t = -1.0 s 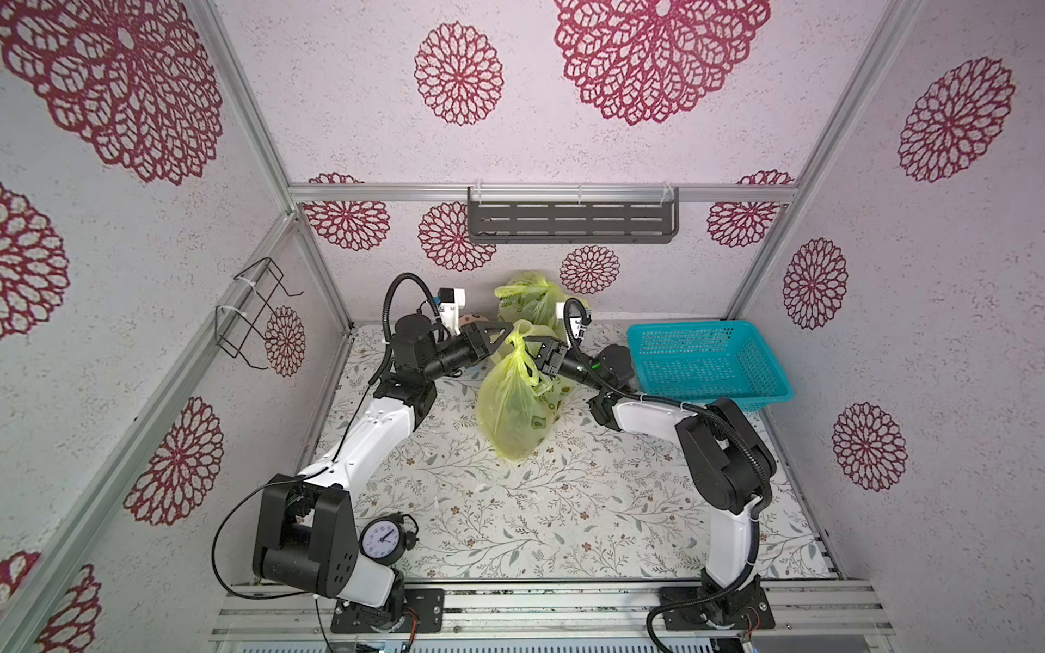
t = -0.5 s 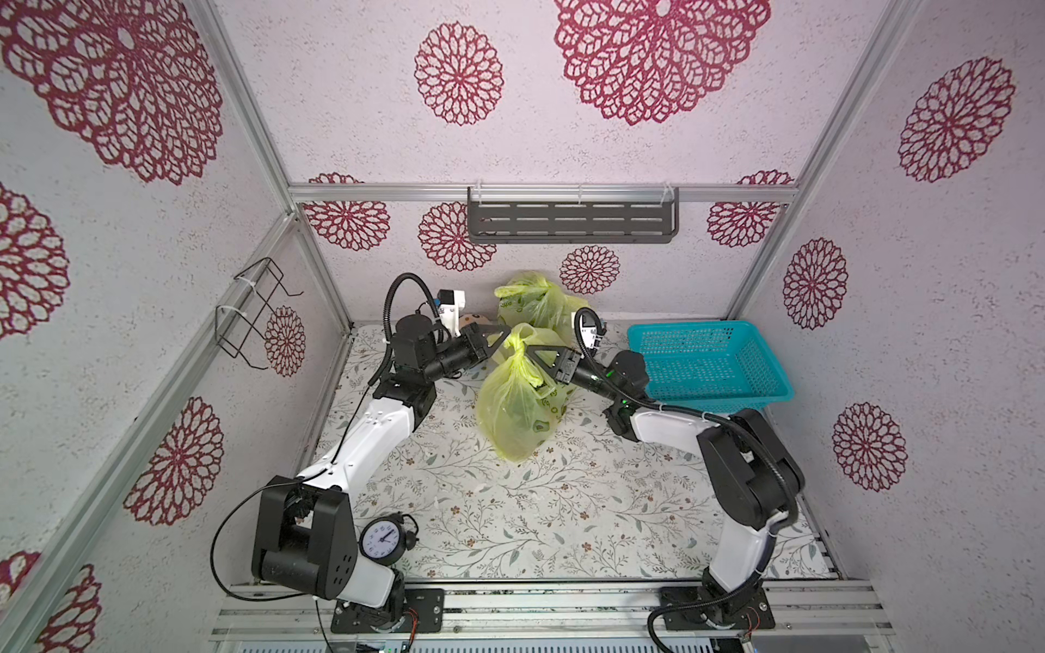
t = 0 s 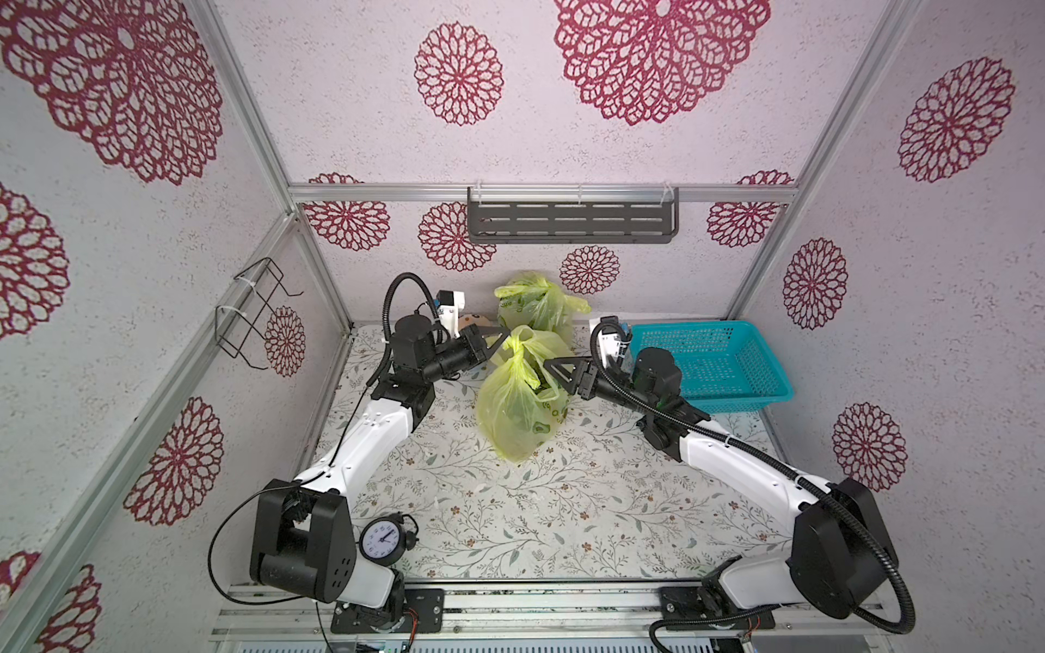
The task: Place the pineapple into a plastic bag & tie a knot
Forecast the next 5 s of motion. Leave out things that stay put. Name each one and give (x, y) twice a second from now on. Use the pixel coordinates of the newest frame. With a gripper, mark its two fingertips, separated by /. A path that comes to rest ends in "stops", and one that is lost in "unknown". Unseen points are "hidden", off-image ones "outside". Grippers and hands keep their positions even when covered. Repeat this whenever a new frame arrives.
robot's left gripper: (507, 332)/(508, 331) (507, 332)/(508, 331) (507, 332)/(508, 331) (506, 332)/(506, 332) (482, 354)/(483, 353) (462, 333)/(462, 332) (451, 360)/(452, 360) (430, 373)/(431, 373) (435, 361)/(436, 361) (440, 375)/(441, 374) (394, 355)/(423, 336)
robot's right gripper: (544, 364)/(553, 362) (526, 379)/(539, 381) (518, 376)/(523, 377) (530, 378)/(530, 378) (567, 387)/(568, 388) (576, 358)/(577, 358) (577, 372)/(578, 372) (583, 371)/(584, 371) (589, 360)/(590, 360) (588, 365)/(589, 365) (581, 344)/(614, 345)

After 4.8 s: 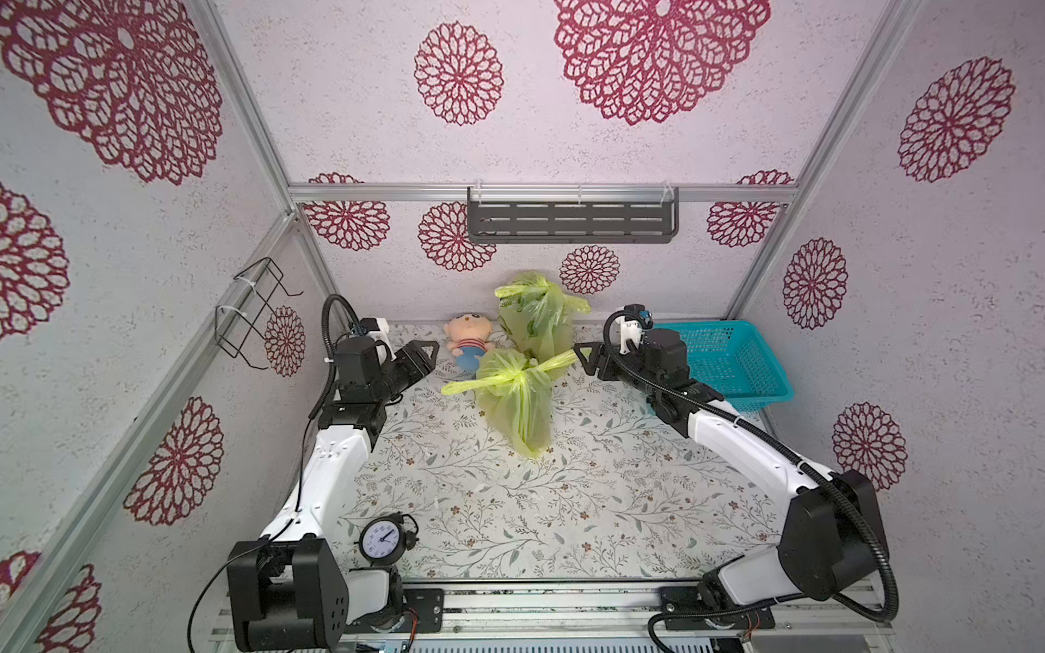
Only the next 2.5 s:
robot's left gripper: (420, 357)/(437, 345) (340, 375)/(379, 349) (331, 434)/(372, 413) (349, 418)/(390, 404) (358, 407)/(398, 396) (358, 407)/(398, 397)
robot's right gripper: (575, 347)/(598, 348) (643, 346)/(686, 355) (705, 434)/(750, 452) (684, 423)/(727, 433) (678, 411)/(720, 419) (678, 413)/(719, 421)

